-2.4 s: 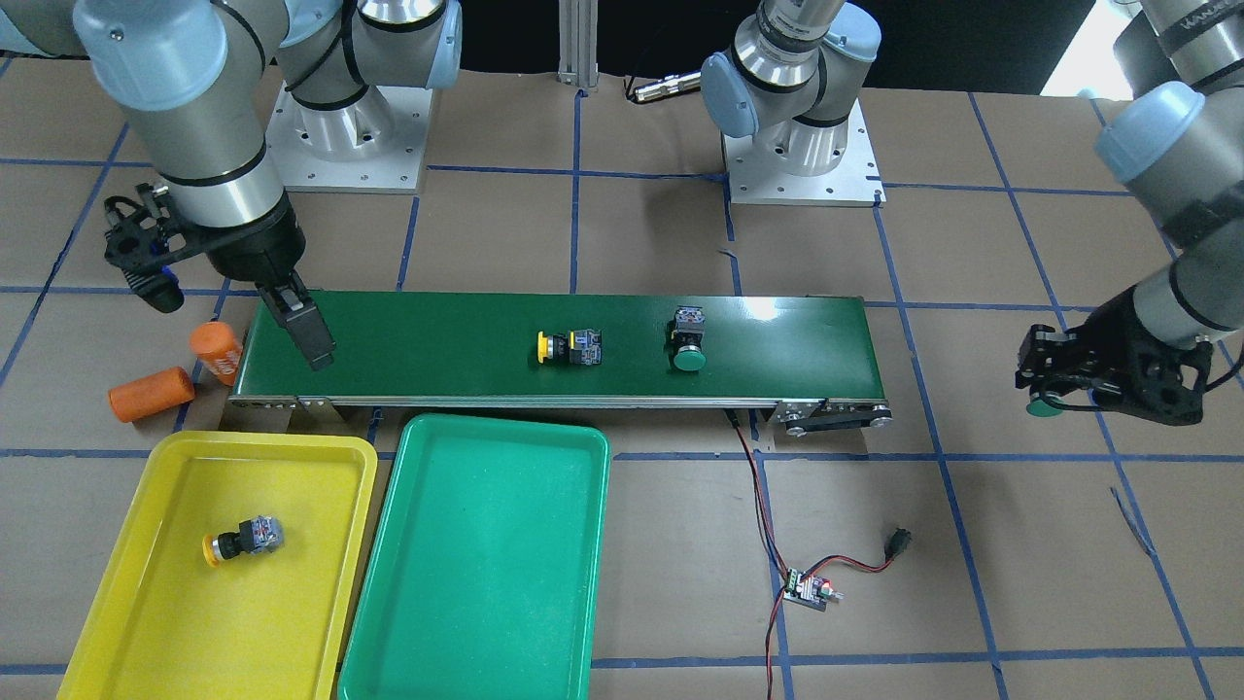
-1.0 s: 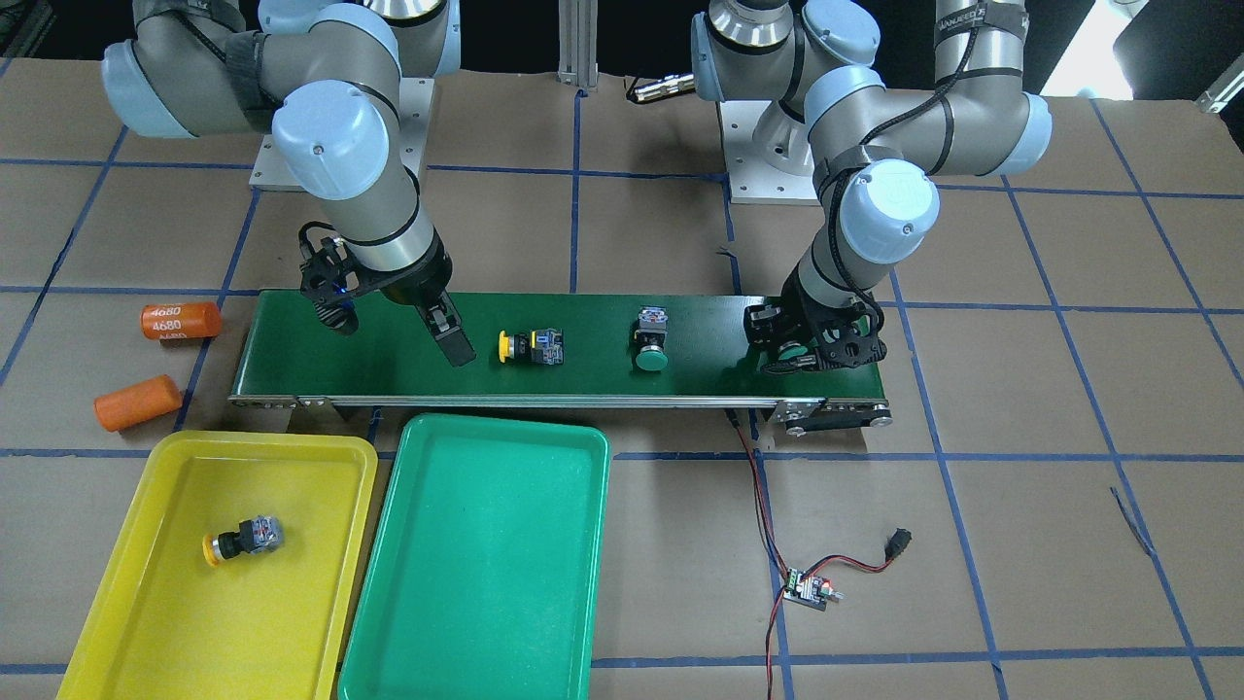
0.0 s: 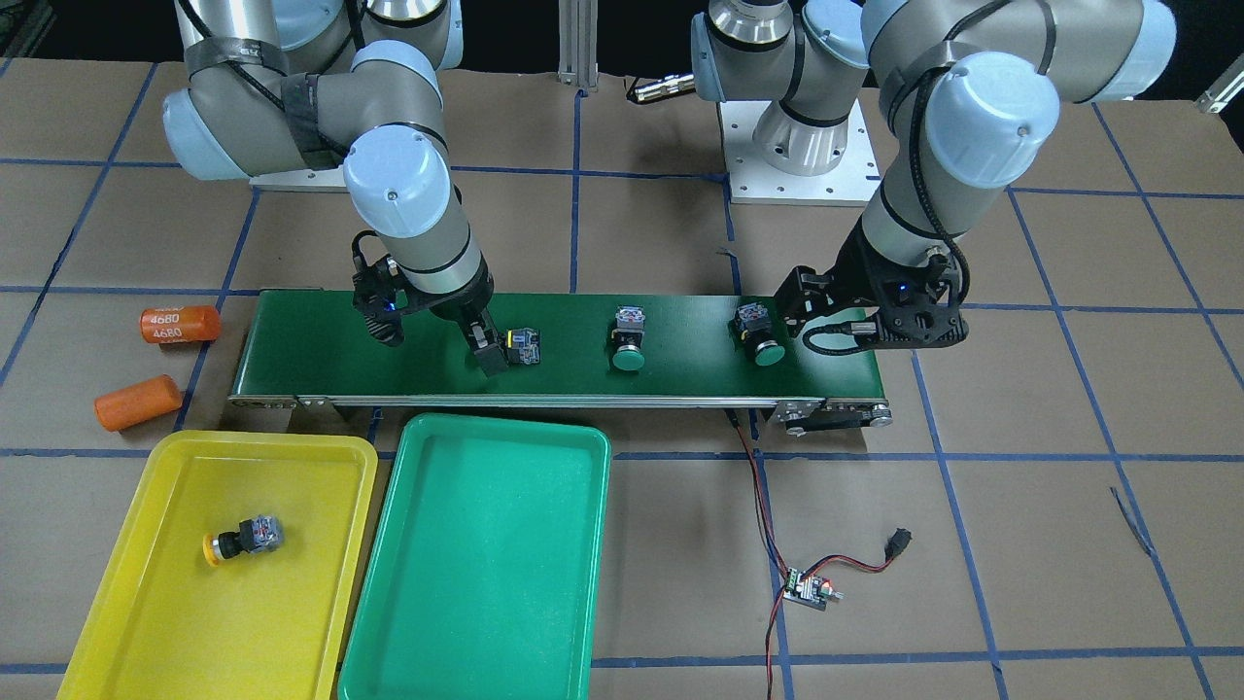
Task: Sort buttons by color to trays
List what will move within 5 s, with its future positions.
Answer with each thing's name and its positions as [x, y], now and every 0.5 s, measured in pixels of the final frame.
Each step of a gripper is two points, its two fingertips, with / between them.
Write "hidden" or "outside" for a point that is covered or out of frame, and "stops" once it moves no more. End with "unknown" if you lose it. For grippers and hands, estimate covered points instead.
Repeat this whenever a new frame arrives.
yellow push button: [507, 346] [483, 356] [459, 367] [423, 392] [332, 484] [261, 559] [265, 573] stops
green push button: [628, 338] [614, 338] [600, 338] [587, 338] [575, 337] [563, 336] [549, 336] [536, 336] [525, 336] [513, 336] [497, 337]
green push button: [758, 334] [745, 334] [732, 333] [719, 332] [706, 332] [693, 332] [681, 332] [669, 332] [658, 332] [647, 332] [631, 332]
robot's left gripper: [874, 324]/[795, 325] [898, 278]/[811, 275] [905, 261]/[816, 258] [904, 249]/[816, 246] [906, 246]/[816, 242] [915, 245]/[824, 238] [921, 235]/[830, 230] [933, 218]/[839, 217] [917, 215]/[825, 215] [899, 262]/[809, 260] [894, 270]/[804, 265]
robot's right gripper: [497, 364]/[474, 307] [498, 365]/[476, 312] [489, 360]/[479, 340] [433, 401]/[423, 379] [304, 500]/[293, 477] [274, 572]/[261, 550] [275, 581]/[241, 523] [270, 436]/[225, 376] [369, 328]/[299, 289] [447, 348]/[370, 330] [486, 354]/[414, 343]

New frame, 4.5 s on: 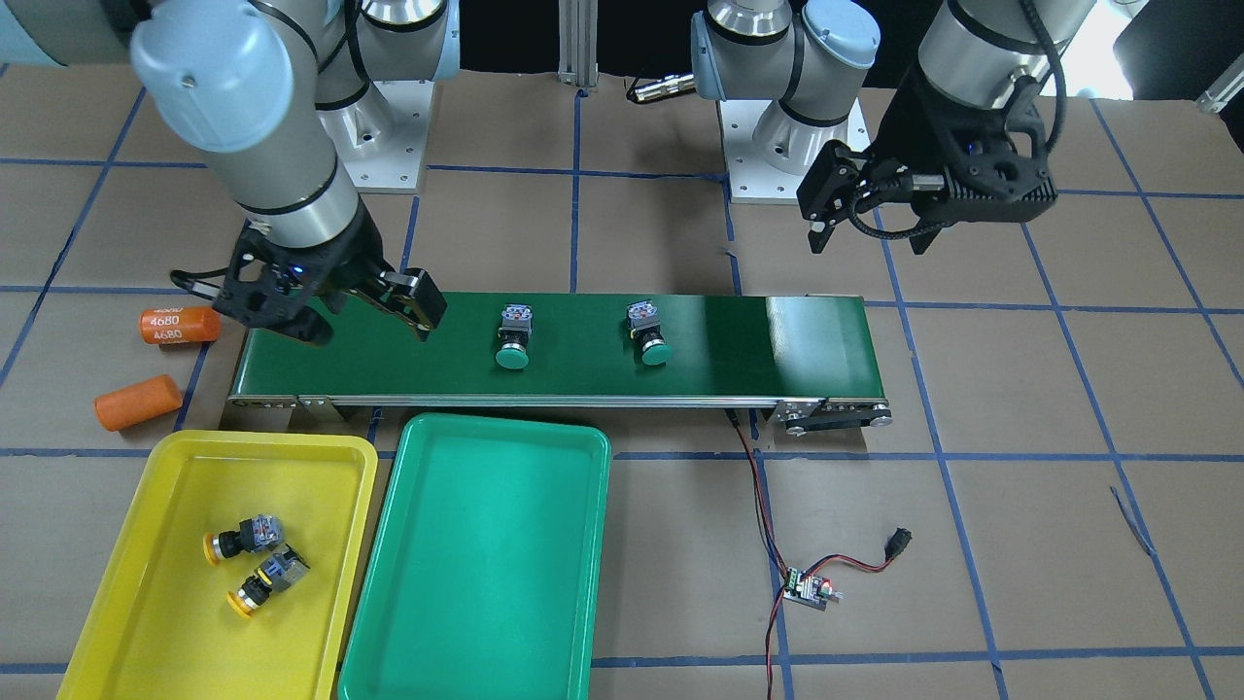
green push button: [513, 336] [497, 337] [480, 338] [467, 343] [454, 349] [442, 408] [432, 522] [427, 547] stops
green push button: [647, 332] [631, 332] [614, 332] [600, 332] [586, 332] [574, 332] [562, 332] [544, 332] [525, 331] [510, 332] [495, 337]
robot's left gripper: [899, 262]/[809, 260] [894, 270]/[804, 265] [900, 241]/[807, 236] [899, 225]/[809, 221] [895, 228]/[805, 224] [892, 217]/[802, 212] stops
robot's right gripper: [448, 348]/[371, 330] [486, 354]/[414, 343] [496, 351]/[426, 342] [495, 356]/[432, 346] [471, 357]/[443, 352] [446, 444]/[415, 438] [450, 537]/[397, 525] [440, 407]/[360, 390] [444, 305]/[370, 291] [485, 328]/[412, 320] [516, 326]/[445, 321]

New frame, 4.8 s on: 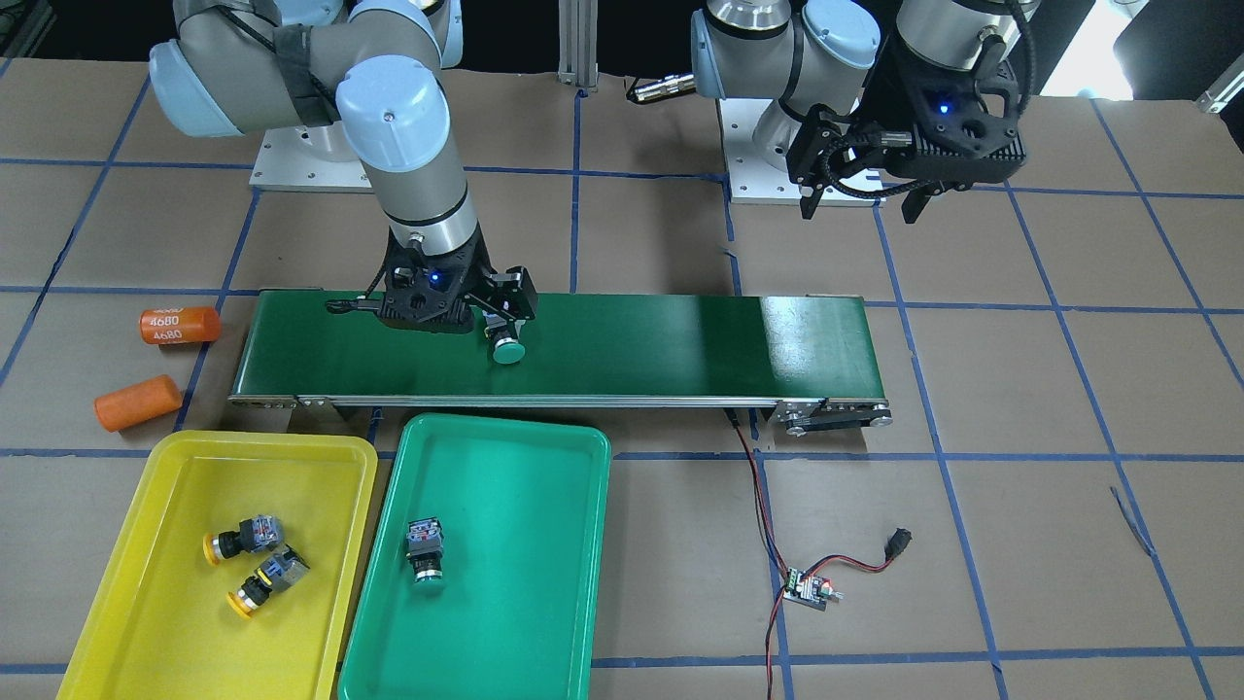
green push button: [501, 332] [486, 343] [471, 354] [456, 365] [475, 462] [498, 568] stops
robot's right gripper: [512, 331]/[440, 325] [514, 319]/[446, 313] [494, 322]/[454, 318] [471, 343]/[438, 339] [490, 460]/[453, 457] [510, 556]/[470, 552] [500, 512]/[418, 502] [373, 338]/[285, 323] [347, 249]/[261, 233] [335, 227]/[245, 210] [336, 226]/[248, 208]

